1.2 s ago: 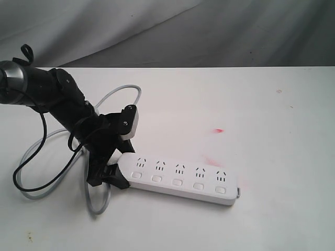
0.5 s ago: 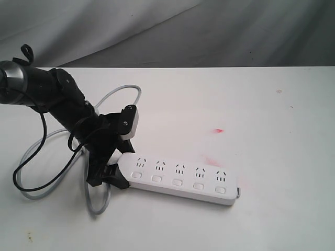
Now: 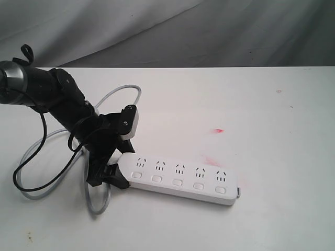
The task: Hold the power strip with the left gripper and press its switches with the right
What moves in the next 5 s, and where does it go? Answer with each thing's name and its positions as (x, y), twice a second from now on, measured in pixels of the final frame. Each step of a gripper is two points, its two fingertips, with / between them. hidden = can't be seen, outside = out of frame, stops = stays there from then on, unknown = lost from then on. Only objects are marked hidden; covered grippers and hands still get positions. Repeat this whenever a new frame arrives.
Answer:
robot's left gripper: (134, 159)/(127, 187) (134, 159)/(127, 187) (138, 153)/(132, 186) (134, 98)/(134, 136) (110, 70)/(111, 72) (108, 72)/(108, 72) (32, 56)/(32, 56) outside outside outside outside

